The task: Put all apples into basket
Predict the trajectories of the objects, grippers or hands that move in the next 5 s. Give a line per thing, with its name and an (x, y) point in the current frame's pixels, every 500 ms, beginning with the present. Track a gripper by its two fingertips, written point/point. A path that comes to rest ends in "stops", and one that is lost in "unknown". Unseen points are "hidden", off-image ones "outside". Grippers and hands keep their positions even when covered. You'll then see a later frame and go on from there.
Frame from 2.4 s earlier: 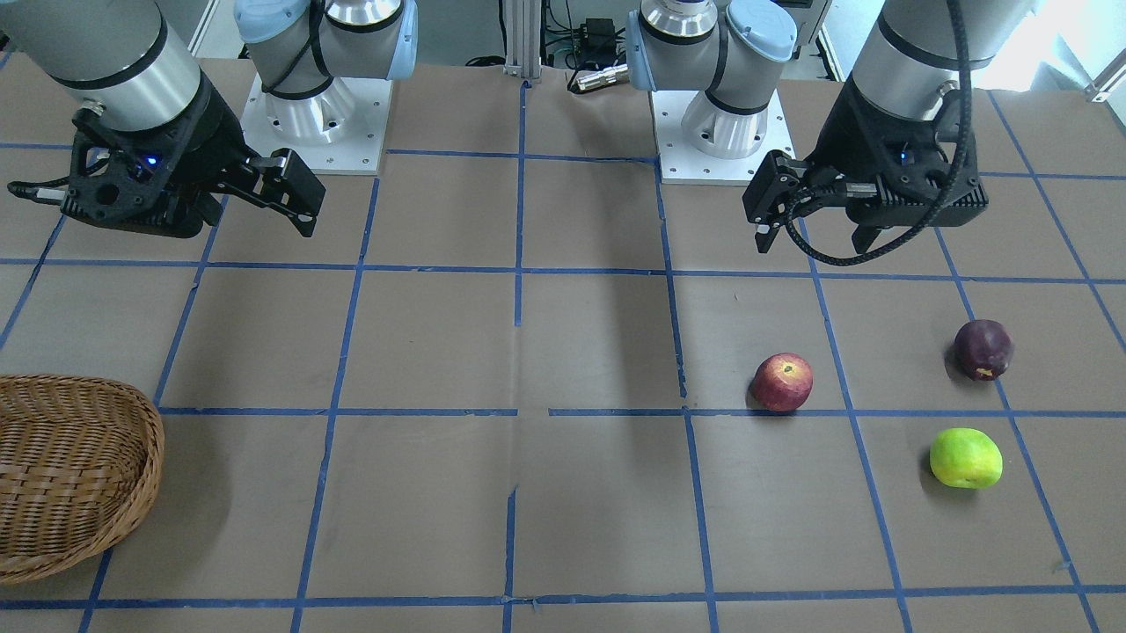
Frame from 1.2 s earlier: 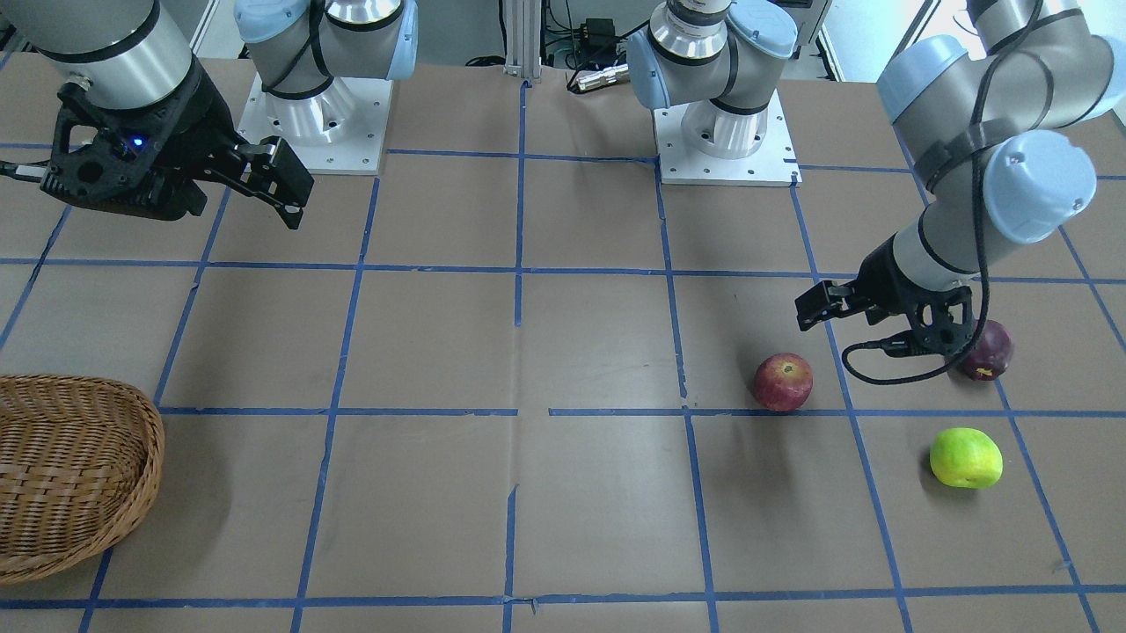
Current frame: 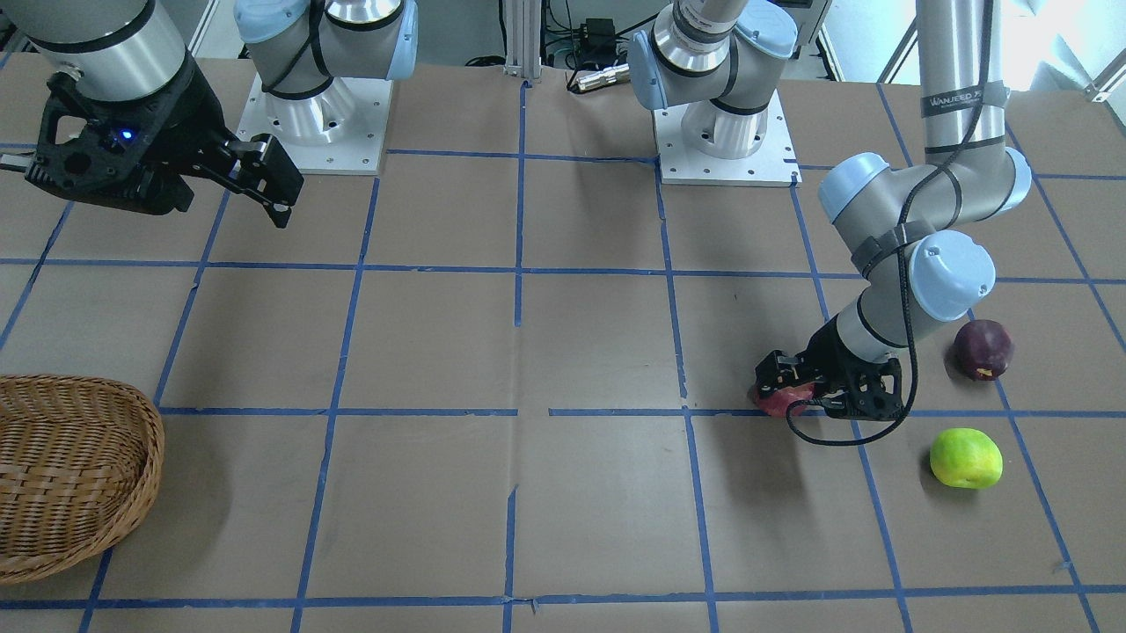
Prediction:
red apple: (783, 382) (677, 394) (572, 406) (537, 406) (521, 404) (521, 404) (521, 404) (520, 406) (519, 407) (508, 406) (489, 404)
robot's left gripper: (808, 395)/(759, 392) (732, 406)/(684, 407) (592, 413)/(542, 417) (564, 402)/(504, 405) (751, 419)/(682, 417) (1037, 358)/(968, 346) (1070, 351)/(1008, 334) (1030, 364)/(975, 345) (1005, 369)/(953, 350) (990, 365)/(940, 348) (991, 363)/(948, 351)
robot's right gripper: (283, 221)/(193, 206) (284, 222)/(194, 207) (286, 222)/(197, 207) (298, 231)/(212, 218) (298, 281)/(213, 267) (374, 352)/(297, 337) (477, 398)/(404, 387) (525, 410)/(459, 395) (546, 416)/(484, 401) (548, 416)/(489, 401) (547, 412)/(498, 400)

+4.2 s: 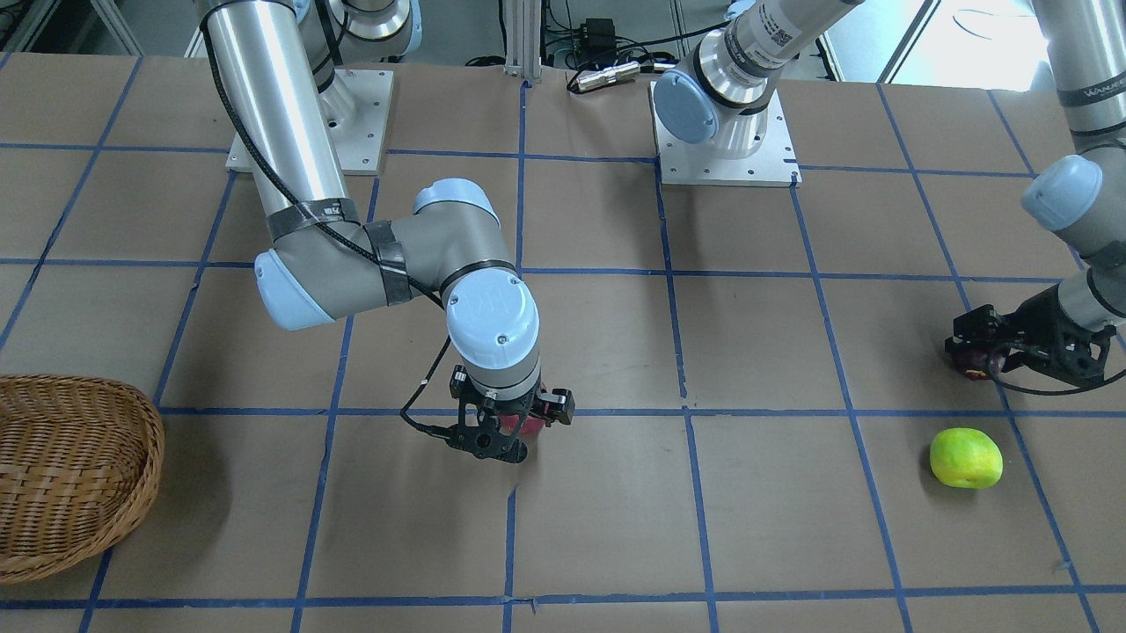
red apple: (519, 408) (500, 405) (482, 403) (304, 416) (95, 431) (25, 452) (23, 475) stops
dark purple apple: (982, 348) (991, 347) (1000, 345) hidden hidden hidden (522, 410) (519, 418) stops
robot's left gripper: (997, 367)/(946, 348) (986, 365)/(939, 349) (1004, 361)/(959, 350) (967, 382)/(916, 371) (738, 413)/(683, 411) (594, 405)/(541, 406) (554, 417)/(496, 417) (591, 426)/(523, 430) (826, 429)/(752, 426) (996, 421)/(926, 407) (1024, 425)/(960, 407)
robot's right gripper: (547, 417)/(485, 402) (551, 414)/(495, 400) (523, 411)/(472, 397) (316, 404)/(257, 390) (107, 415)/(40, 414) (34, 469)/outside (47, 480)/outside (50, 469)/outside (134, 428)/(49, 429) (398, 400)/(323, 395) (516, 417)/(447, 415)

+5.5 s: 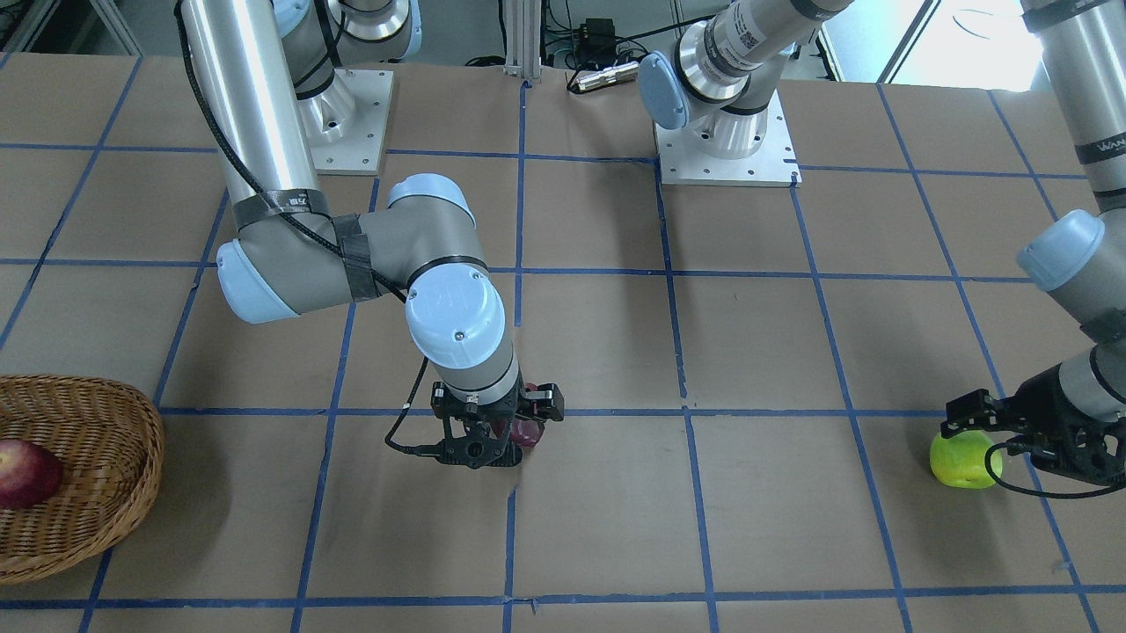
dark purple apple: (519, 418) (517, 423) (480, 421) (450, 418) hidden hidden hidden hidden hidden hidden hidden
green apple: (966, 457) (956, 459) (932, 443) (855, 429) (650, 425) (527, 423) (530, 427) (538, 431) stops
robot's left gripper: (1005, 448)/(944, 433) (979, 456)/(924, 446) (978, 446)/(924, 436) (895, 423)/(839, 413) (663, 432)/(603, 434) (553, 407)/(492, 409) (554, 417)/(495, 420) (574, 403)/(506, 405) (679, 357)/(605, 357) (806, 226)/(727, 232) (843, 207)/(764, 208)
robot's right gripper: (540, 419)/(474, 417) (549, 419)/(487, 416) (549, 419)/(494, 416) (422, 411)/(361, 403) (133, 411)/(61, 404) outside outside outside outside (199, 406)/(105, 413) (422, 420)/(343, 419)

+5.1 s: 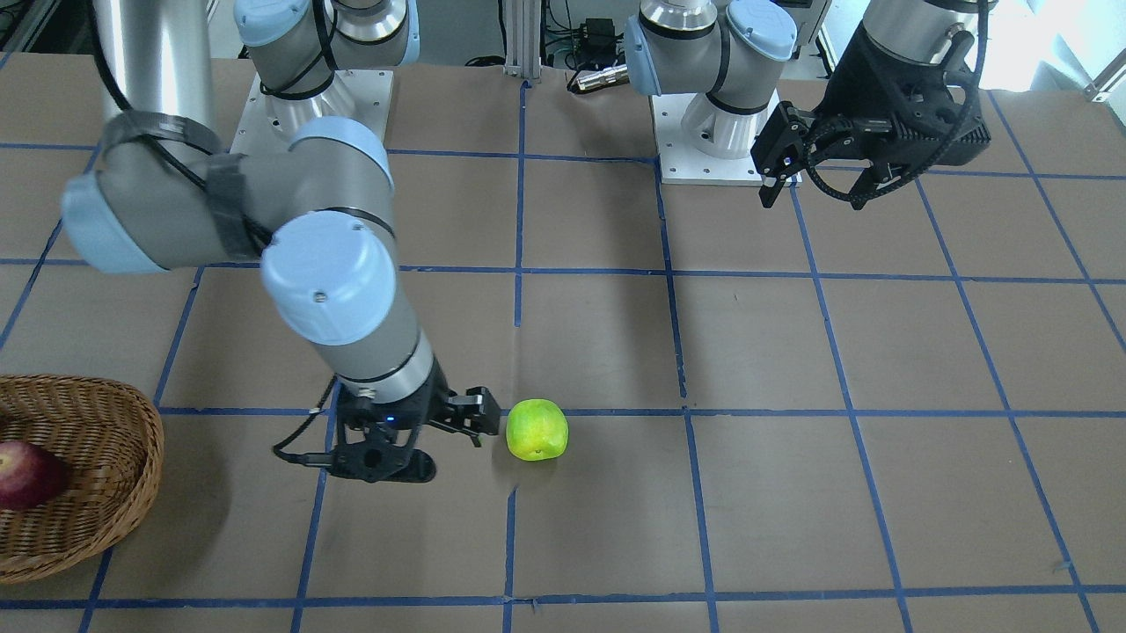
green apple: (538, 431) (538, 431) (542, 432) (527, 431) (464, 424) (282, 434) (55, 452) (64, 460) (74, 468) stops
robot's right gripper: (472, 434)/(395, 431) (560, 444)/(491, 438) (577, 431)/(512, 425) (577, 429)/(515, 423) (539, 424)/(480, 418) (296, 412)/(225, 404) (101, 443)/(22, 445) (91, 451)/(14, 457) (92, 451)/(7, 457) (107, 411)/(19, 414) (211, 295)/(121, 292)

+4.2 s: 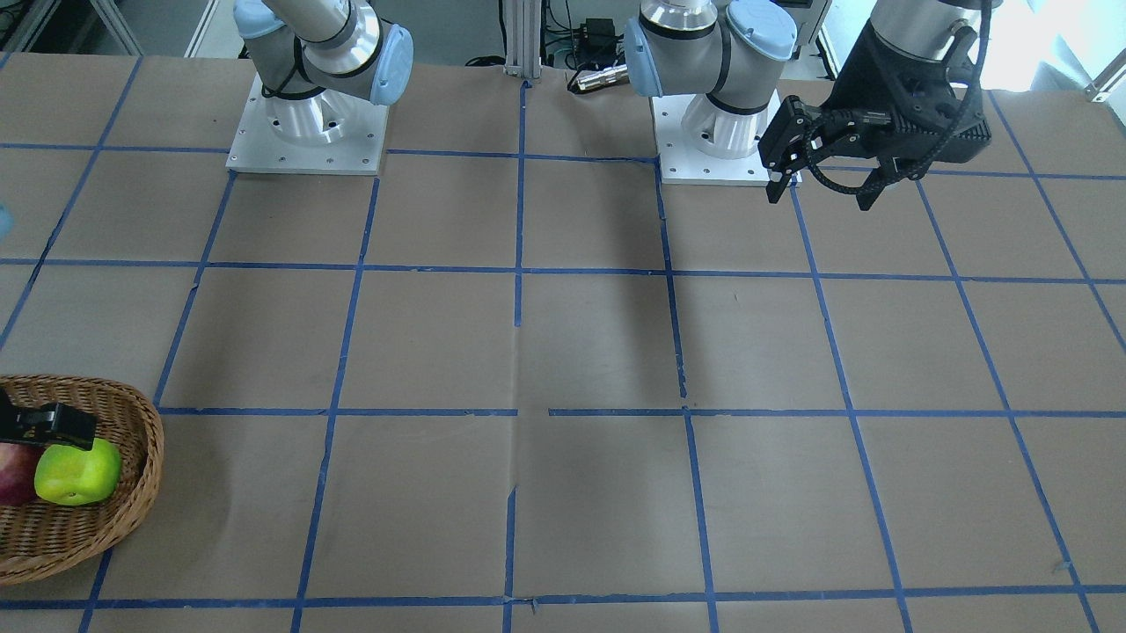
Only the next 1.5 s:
robot's right gripper: (88, 443)/(2, 446) (140, 369)/(50, 371) (255, 267)/(164, 262) (289, 243)/(202, 235)

